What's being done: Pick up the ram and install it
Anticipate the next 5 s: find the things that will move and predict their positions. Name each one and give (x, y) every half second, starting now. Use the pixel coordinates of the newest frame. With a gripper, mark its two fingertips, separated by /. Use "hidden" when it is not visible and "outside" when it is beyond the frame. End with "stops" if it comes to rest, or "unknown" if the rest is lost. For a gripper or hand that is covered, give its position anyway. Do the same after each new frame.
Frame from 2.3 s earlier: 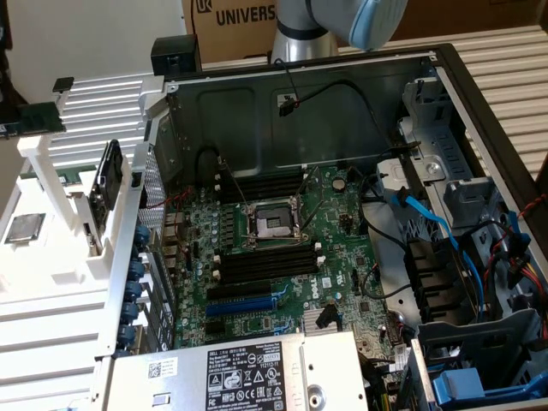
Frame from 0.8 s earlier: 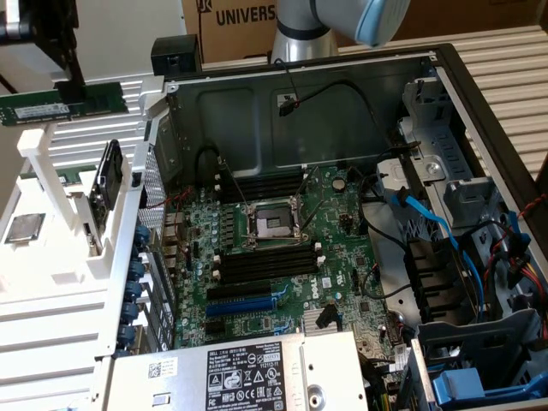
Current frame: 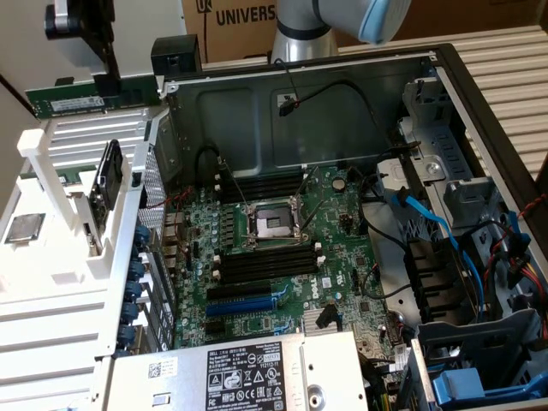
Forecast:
green RAM stick: (93, 97) (115, 94) (137, 90) (159, 87) (180, 85) (202, 83) (227, 86) (242, 94) (247, 103) (248, 112) (249, 118)
black robot gripper: (109, 94)/(110, 89) (131, 91)/(132, 86) (153, 88)/(154, 83) (175, 85)/(176, 80) (197, 82)/(197, 77) (219, 80)/(219, 75) (244, 84)/(244, 79) (259, 92)/(259, 87) (265, 101)/(265, 96) (266, 110)/(266, 105) (267, 116)/(267, 111)

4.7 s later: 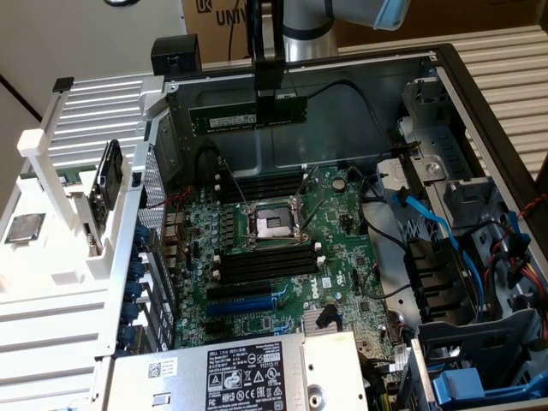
green RAM stick: (248, 116) (249, 120) (249, 124) (250, 128) (251, 132) (251, 135) (252, 136) (252, 137) (255, 140) (257, 144) (258, 151)
black robot gripper: (266, 114)/(266, 109) (267, 118)/(267, 113) (267, 122)/(267, 117) (267, 126)/(267, 121) (268, 130)/(268, 125) (268, 133)/(268, 128) (269, 135)/(269, 129) (270, 135)/(270, 130) (271, 138)/(271, 133) (273, 142)/(273, 137) (274, 150)/(274, 145)

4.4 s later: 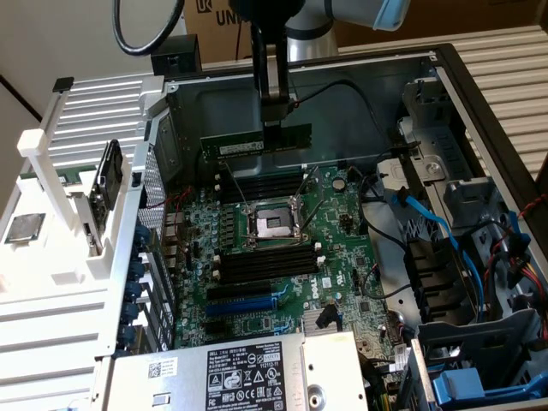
green RAM stick: (257, 142) (258, 150) (259, 158) (260, 166) (261, 175) (262, 188) (263, 192) (263, 197) (264, 202) (265, 207) (266, 212)
black robot gripper: (273, 140)/(273, 135) (274, 148)/(274, 143) (274, 156)/(274, 151) (275, 164)/(275, 159) (275, 173)/(275, 168) (277, 187)/(277, 181) (277, 190)/(277, 185) (278, 195)/(278, 190) (280, 200)/(280, 195) (282, 205)/(282, 200) (283, 211)/(283, 205)

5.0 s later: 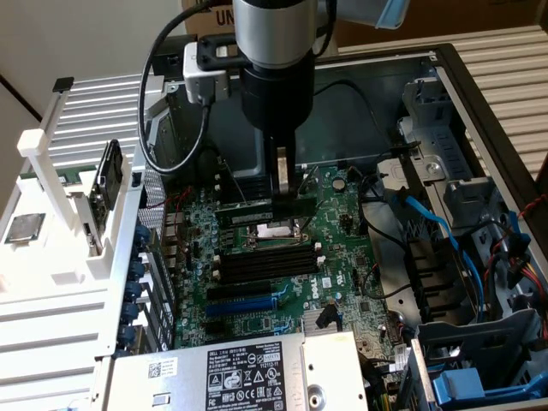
green RAM stick: (266, 212) (268, 222) (269, 231) (270, 241) (271, 247) (271, 251) stops
black robot gripper: (283, 211)/(283, 205) (285, 220)/(285, 215) (287, 229)/(286, 225) (289, 239)/(288, 234) (289, 244)/(289, 240) (289, 248)/(289, 244) stops

